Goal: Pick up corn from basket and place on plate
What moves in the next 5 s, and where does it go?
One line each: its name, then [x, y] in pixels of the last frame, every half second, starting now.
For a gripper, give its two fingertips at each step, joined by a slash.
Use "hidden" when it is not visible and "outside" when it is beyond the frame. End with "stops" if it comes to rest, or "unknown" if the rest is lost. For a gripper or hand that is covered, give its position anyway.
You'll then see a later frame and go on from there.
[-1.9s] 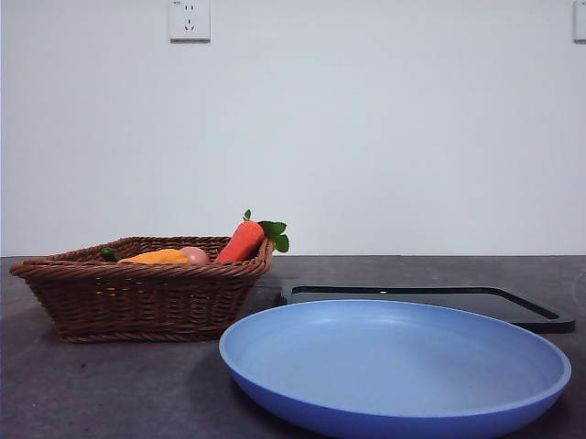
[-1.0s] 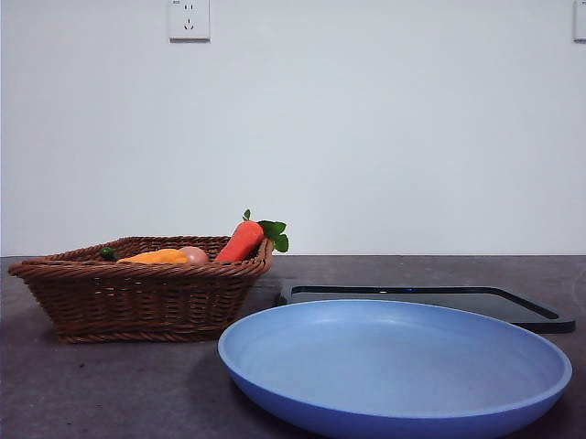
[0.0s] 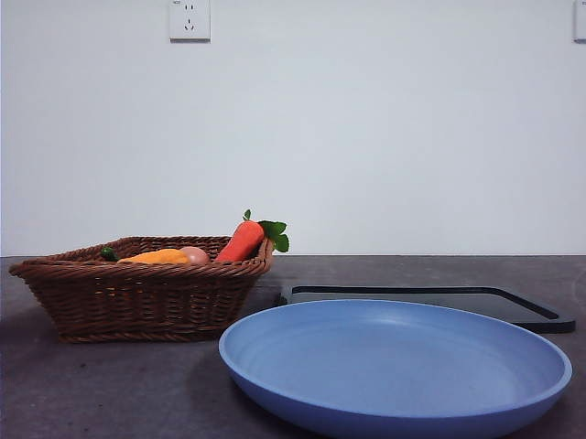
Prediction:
orange-yellow corn: [154, 264] [154, 264] [154, 264] [154, 264] [154, 264] [154, 264] [154, 264] [154, 264] [158, 239] [206, 117] [274, 175]
blue plate: [395, 368] [395, 368] [395, 368] [394, 368] [394, 364] [409, 289] [404, 78] [405, 66] [402, 83] [377, 174] [328, 203]
left gripper: outside [2, 72]/[9, 67] [12, 56]/[20, 50] [12, 56]/[21, 50] [15, 55]/[24, 50] [41, 73]/[55, 67] [66, 213]/[134, 202] [105, 273]/[162, 275] [113, 252]/[157, 251] [163, 129]/[222, 127] [228, 188]/[295, 187]
right gripper: outside outside [554, 153]/[570, 160] [484, 286]/[534, 306] [494, 337]/[505, 341] [504, 244]/[515, 248] [499, 60]/[508, 66] [500, 48]/[509, 54] [496, 62]/[505, 68] [469, 146]/[478, 151] [424, 188]/[432, 193]

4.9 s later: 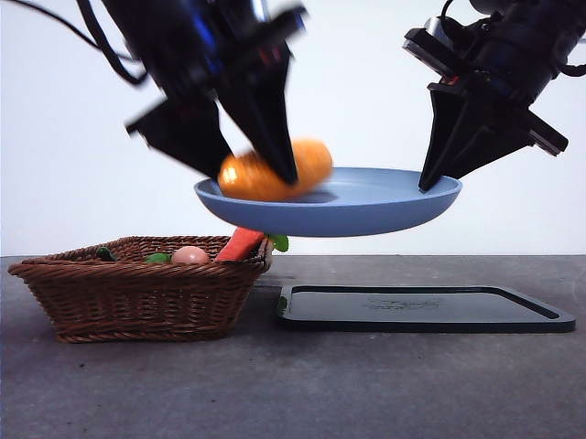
orange-yellow corn: [276, 171] [267, 188] [262, 195] [283, 174] [333, 204] [361, 263] [364, 276] stops
blue plate: [328, 201] [328, 208] [327, 210] [336, 199] [390, 221] [417, 277] [418, 290] stops
left gripper: [228, 184]/[293, 183] [230, 202]/[301, 201] [236, 203]/[309, 201] [252, 140]/[314, 129] [257, 73]/[312, 41] [253, 39]/[308, 4] [253, 35]/[308, 0] [252, 36]/[307, 0] [251, 36]/[289, 11] [264, 26]/[279, 16] outside
right gripper: [424, 188]/[432, 193] [424, 188]/[432, 193] [423, 188]/[431, 192] [432, 186]/[440, 190] [478, 209]/[486, 214] [500, 272]/[507, 277] [491, 281]/[511, 293] [502, 200]/[530, 218] [531, 76]/[550, 91] [543, 33]/[553, 41] [544, 34]/[553, 39]

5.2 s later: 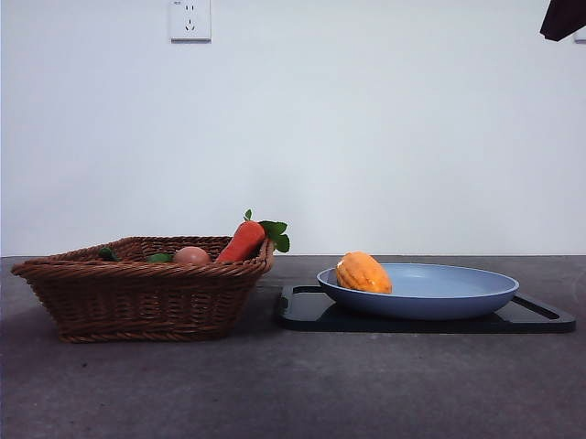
right gripper: [544, 34]/[553, 39] [542, 34]/[552, 39] [541, 34]/[550, 39] [540, 33]/[549, 38] [540, 33]/[549, 38] [539, 33]/[548, 39] [524, 27]/[533, 34] [508, 19]/[516, 26] [495, 9]/[504, 17] outside outside

